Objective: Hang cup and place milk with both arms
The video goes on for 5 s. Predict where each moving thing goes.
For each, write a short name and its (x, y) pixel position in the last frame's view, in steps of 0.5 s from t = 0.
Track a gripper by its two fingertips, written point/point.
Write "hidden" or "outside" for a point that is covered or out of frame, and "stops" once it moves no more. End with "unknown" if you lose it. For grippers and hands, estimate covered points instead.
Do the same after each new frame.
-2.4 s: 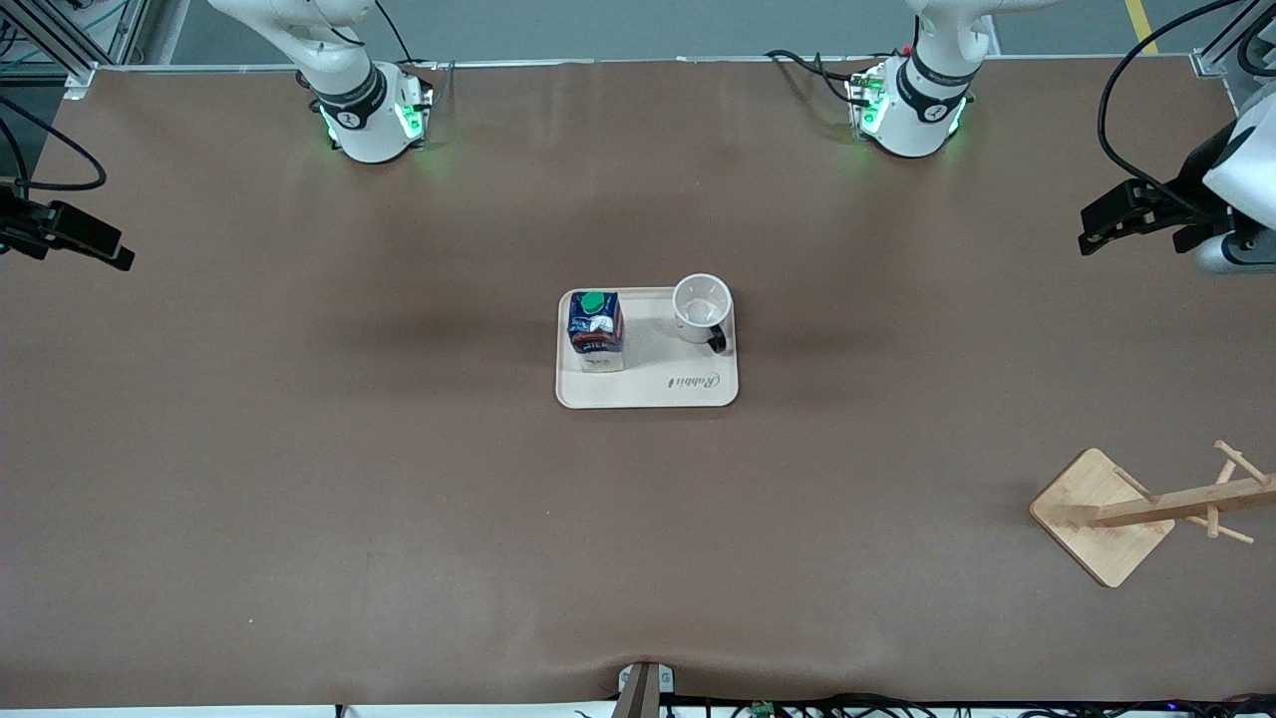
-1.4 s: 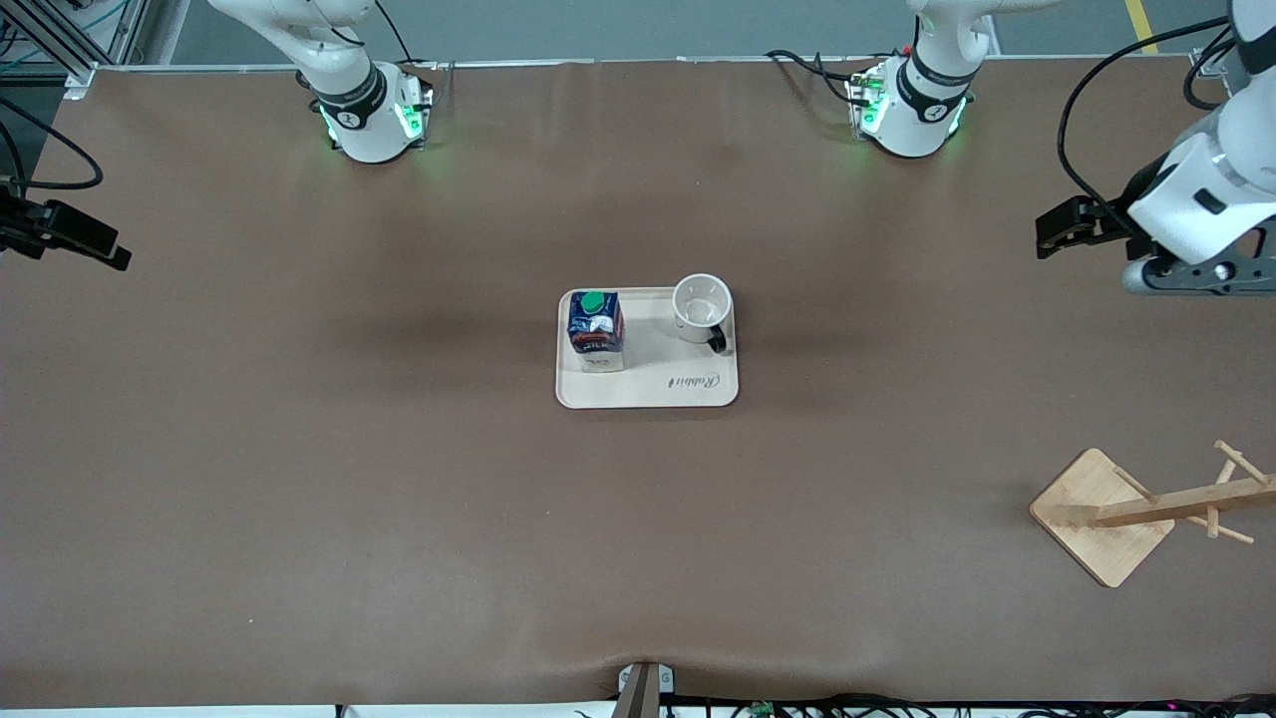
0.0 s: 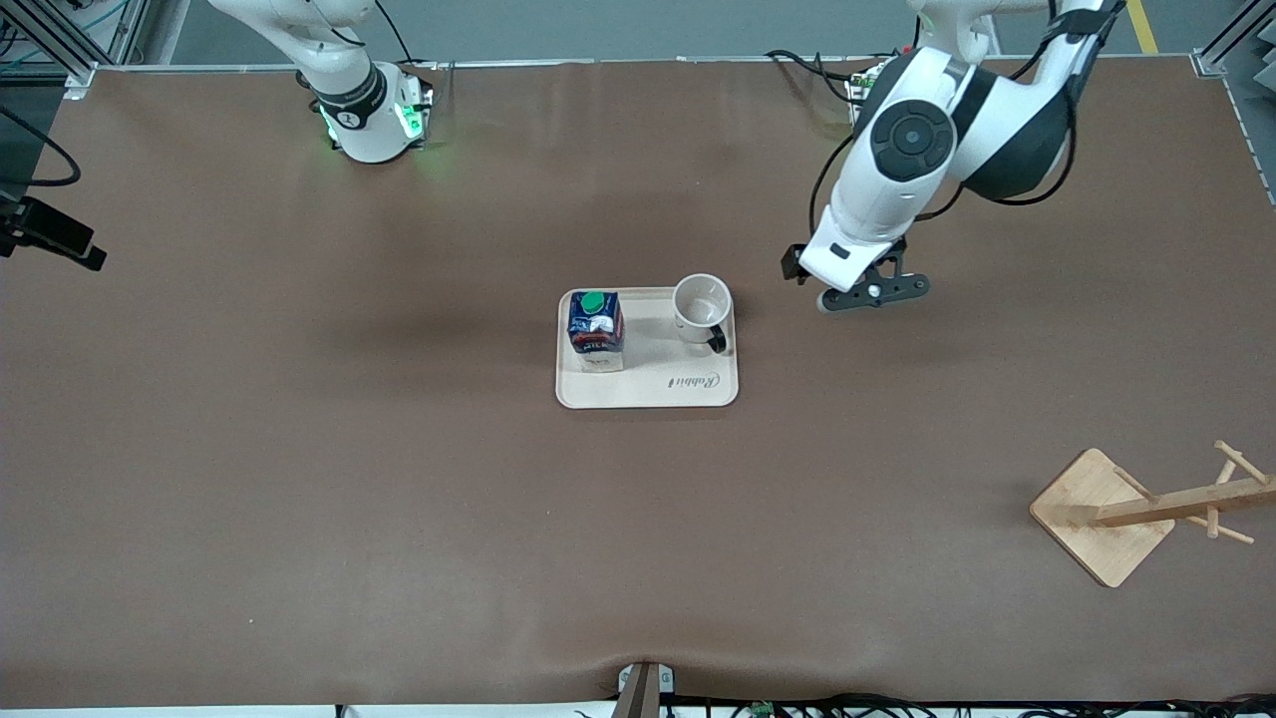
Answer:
white smiley mug with black handle: (702, 309) (702, 309) (701, 310) (700, 315) (701, 324) (739, 334) (837, 350) (942, 359) (1042, 355) (1113, 360) (1145, 377)
robot's left gripper: (802, 277)/(862, 267) (738, 283)/(788, 271) (710, 291)/(751, 278) (713, 298)/(740, 290) (721, 304)/(724, 303) (750, 315)/(754, 314) (876, 336)/(881, 335) (985, 353)/(991, 352) (1102, 353)/(1108, 354) (1175, 363)/(1181, 364) (1216, 384)/(1222, 387)
robot's right gripper: (16, 250)/(99, 263) (26, 259)/(108, 271) (51, 264)/(134, 272) (72, 276)/(151, 283) (111, 287)/(185, 291) (140, 295)/(209, 298) (251, 325)/(313, 323) (424, 383)/(479, 391) (541, 342)/(596, 359) (563, 314)/(620, 325) (572, 305)/(616, 314)

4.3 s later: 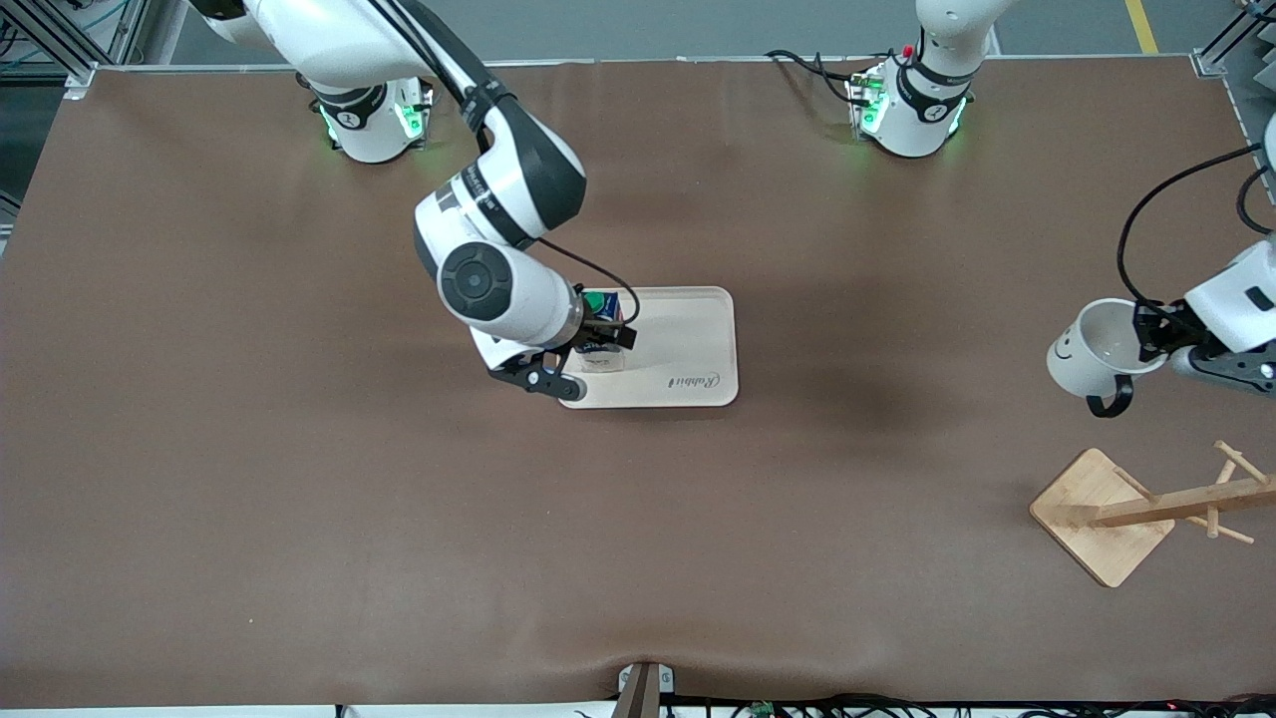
white smiley mug with black handle: (1099, 353) (1131, 370) (1164, 387) (1194, 402) (1200, 416) (1195, 446) (1195, 463) (1198, 458) (1200, 453) (1197, 460) (1191, 471)
blue and white milk carton: (594, 329) (580, 336) (566, 343) (533, 351) (371, 373) (224, 399) (220, 405) (240, 388) (246, 378) stops
robot's left gripper: (1145, 355)/(1151, 356) (1205, 372)/(1210, 374) (1226, 398)/(1232, 401) (1242, 409)/(1248, 411) (1260, 415)/(1266, 417) (1232, 416)/(1259, 426) (1191, 392)/(1269, 409) (1138, 361)/(1216, 375) (1089, 302)/(1171, 313) (1097, 289)/(1182, 294) (1121, 291)/(1209, 294)
robot's right gripper: (565, 324)/(621, 339) (566, 304)/(622, 314) (566, 313)/(608, 323) (511, 328)/(550, 340) (332, 349)/(372, 359) (187, 379)/(231, 388) (178, 390)/(216, 396) (196, 365)/(232, 376) (211, 351)/(245, 362) (206, 337)/(257, 353) (195, 337)/(248, 353)

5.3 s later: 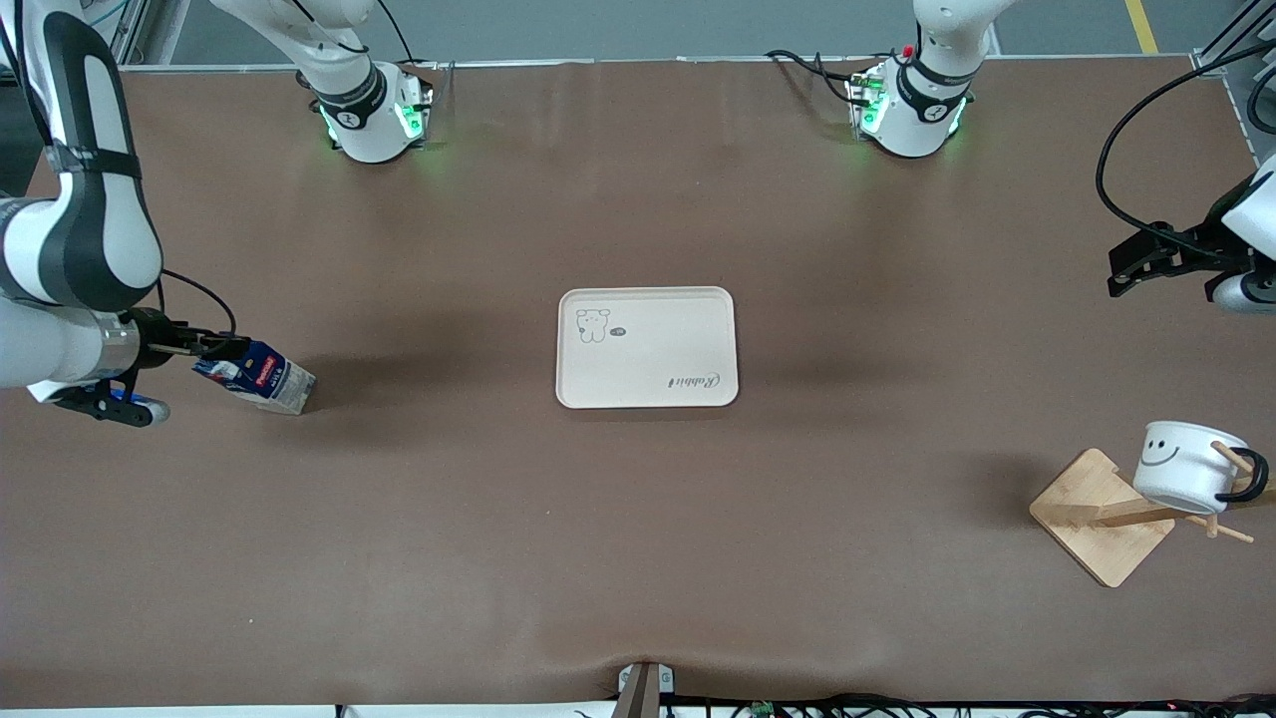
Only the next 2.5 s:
robot's left gripper: (1116, 289)/(1204, 294) (1108, 266)/(1197, 270) (1110, 230)/(1202, 234) (1106, 223)/(1197, 227) (1096, 222)/(1186, 227) (1079, 217)/(1165, 224)
robot's right gripper: (187, 329)/(244, 343) (161, 353)/(227, 364) (78, 309)/(154, 319) (100, 198)/(181, 203) (81, 205)/(167, 202) (65, 206)/(152, 202)

